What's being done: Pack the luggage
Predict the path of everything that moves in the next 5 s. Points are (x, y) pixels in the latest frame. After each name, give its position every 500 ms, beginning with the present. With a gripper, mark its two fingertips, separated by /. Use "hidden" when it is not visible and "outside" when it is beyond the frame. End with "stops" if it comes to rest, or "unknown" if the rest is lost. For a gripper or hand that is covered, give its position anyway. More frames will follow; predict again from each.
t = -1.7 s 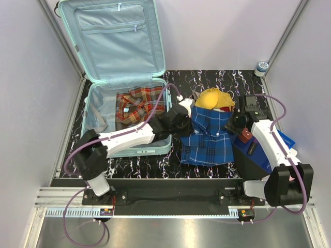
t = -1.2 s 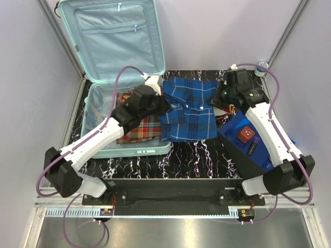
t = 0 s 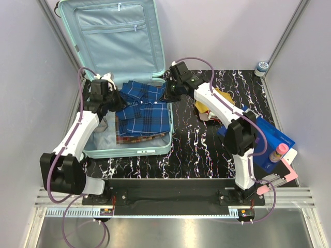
blue plaid shirt: (144, 110) (143, 112) (141, 114) stops
robot's left gripper: (125, 104)/(125, 104) (124, 107)/(124, 107) (103, 110)/(116, 104) (112, 106)/(125, 102) (142, 117)/(154, 115) (148, 123)/(160, 120) (148, 111)/(162, 109) (145, 107)/(160, 106) (145, 108)/(160, 107) (145, 109)/(160, 108) (145, 111)/(160, 110)
robot's right gripper: (162, 101)/(162, 101) (161, 104)/(161, 104) (160, 107)/(172, 108) (161, 97)/(168, 97) (158, 103)/(163, 104) (154, 102)/(160, 103) (156, 92)/(168, 94) (203, 84)/(216, 90) (209, 98)/(222, 104) (209, 102)/(222, 108) (211, 101)/(219, 105)

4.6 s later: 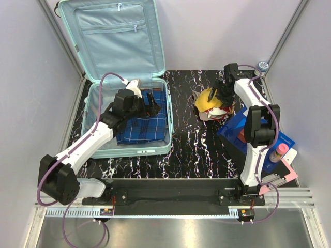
robot's left gripper: (145, 109)/(160, 108) (145, 111)/(160, 110) (145, 112)/(160, 111) (148, 112)/(162, 112) (184, 107)/(197, 109) (196, 109)/(208, 104) (200, 108)/(209, 100) (200, 110)/(209, 100) (203, 107)/(211, 97) (207, 102)/(210, 98) (210, 99)/(210, 99)
robot's right gripper: (209, 101)/(221, 107) (212, 101)/(219, 104) (215, 101)/(216, 102) (217, 98)/(217, 98) (218, 96)/(218, 96) (215, 100)/(215, 100) (214, 104)/(214, 104) (213, 103)/(213, 103) (212, 105)/(212, 105) (212, 108)/(212, 108) (210, 107)/(214, 109)

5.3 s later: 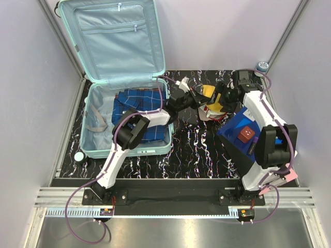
yellow garment: (215, 98) (217, 93) (197, 86) (136, 81) (99, 89) (92, 90) (93, 92) (99, 96) (101, 100) (102, 104) (103, 106)
robot's left gripper: (210, 99)/(210, 99) (213, 94)/(213, 94) (193, 88)/(193, 88) (130, 85)/(130, 85) (97, 91)/(97, 91) (84, 89)/(84, 89) (96, 93)/(96, 93) (105, 101)/(105, 101) (101, 109)/(107, 102) (97, 116)/(107, 105) (94, 114)/(107, 104)
robot's right gripper: (208, 104)/(220, 110) (219, 99)/(235, 107) (221, 101)/(236, 108) (219, 98)/(234, 106) (218, 99)/(233, 107) (218, 100)/(233, 107) (217, 102)/(232, 110) (217, 103)/(232, 111) (217, 103)/(232, 111) (217, 103)/(231, 111) (215, 105)/(229, 113)

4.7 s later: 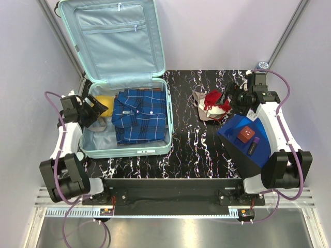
red garment with straps: (217, 102) (217, 102) (217, 102) (217, 101) (218, 100) (219, 97) (215, 96) (203, 99) (191, 102) (181, 105) (181, 106)
robot's left gripper: (96, 118)/(106, 108) (100, 108)/(114, 101) (116, 104)/(130, 100) (122, 104)/(137, 100) (123, 104)/(138, 100) (126, 104)/(140, 100) (136, 103)/(150, 100) (146, 99)/(159, 96) (165, 103)/(174, 98) (173, 100)/(180, 94) (180, 100)/(180, 99)
robot's right gripper: (216, 103)/(231, 111) (216, 106)/(229, 113) (214, 97)/(229, 103) (211, 100)/(224, 104) (215, 100)/(222, 102) (220, 99)/(221, 99) (222, 90)/(222, 90) (215, 97)/(215, 97) (195, 102)/(195, 102) (185, 107)/(185, 107) (184, 108)/(184, 108)

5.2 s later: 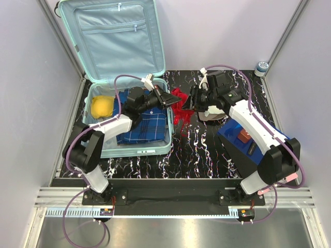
red garment with straps: (182, 106) (151, 103) (115, 107) (92, 106) (95, 107) (101, 115) (102, 120) (101, 124) stops
robot's left gripper: (181, 99)/(181, 99) (146, 96)/(146, 96) (107, 102)/(107, 102) (86, 100)/(87, 100) (90, 100)/(90, 100) (98, 108)/(98, 108) (101, 113)/(101, 113) (90, 118)/(101, 112) (71, 120)/(86, 111) (78, 103)/(94, 96) (108, 97)/(123, 93)
robot's right gripper: (182, 108)/(187, 109) (179, 112)/(193, 115) (181, 112)/(196, 113) (179, 114)/(193, 114) (179, 115)/(193, 115) (179, 115)/(193, 116) (180, 115)/(194, 115) (180, 115)/(194, 115) (180, 115)/(194, 115) (201, 106)/(216, 110) (207, 105)/(224, 106)

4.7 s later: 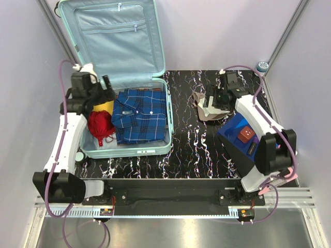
white garment: (214, 106) (214, 106) (214, 107) (215, 106) (214, 103) (211, 87) (189, 89) (183, 92) (183, 92) stops
robot's left gripper: (97, 98)/(114, 93) (108, 97)/(123, 94) (109, 98)/(124, 94) (110, 97)/(125, 94) (118, 98)/(134, 95) (133, 95)/(148, 92) (168, 96)/(177, 93) (173, 100)/(183, 98) (174, 101)/(184, 98) (181, 98)/(188, 95) (179, 97)/(185, 94)
robot's right gripper: (205, 106)/(221, 108) (207, 101)/(223, 102) (209, 105)/(224, 107) (214, 105)/(220, 106) (215, 105)/(216, 105) (215, 88)/(215, 89) (192, 92)/(192, 92) (185, 94)/(185, 94) (185, 94)/(185, 94) (184, 95)/(184, 95) (185, 97)/(185, 97)

